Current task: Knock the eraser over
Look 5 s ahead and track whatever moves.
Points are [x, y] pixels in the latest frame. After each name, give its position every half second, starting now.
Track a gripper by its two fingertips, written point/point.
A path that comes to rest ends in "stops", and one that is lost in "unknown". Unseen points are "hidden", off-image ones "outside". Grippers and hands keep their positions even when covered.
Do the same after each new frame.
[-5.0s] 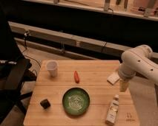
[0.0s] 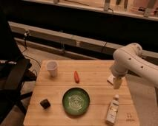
robot's right gripper: [115, 89]/[110, 72] [114, 89]/[109, 72] [113, 88]/[108, 71] [112, 88]/[107, 71] [111, 88]/[106, 71] [108, 84]/[104, 73] [91, 76]/[91, 75] [74, 78]/[73, 76] [74, 79]/[74, 78] [68, 80]/[68, 79] [68, 82]/[67, 81]

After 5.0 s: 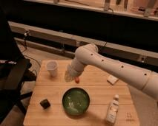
robot's right gripper: [68, 82]/[67, 81] [62, 83]/[62, 83] [60, 86]/[60, 85] [59, 87]/[59, 86] [58, 89]/[57, 88] [56, 90]/[56, 89] [54, 91]/[54, 90] [53, 92]/[53, 91] [52, 92]/[52, 92] [51, 93]/[51, 92] [50, 93]/[49, 92]

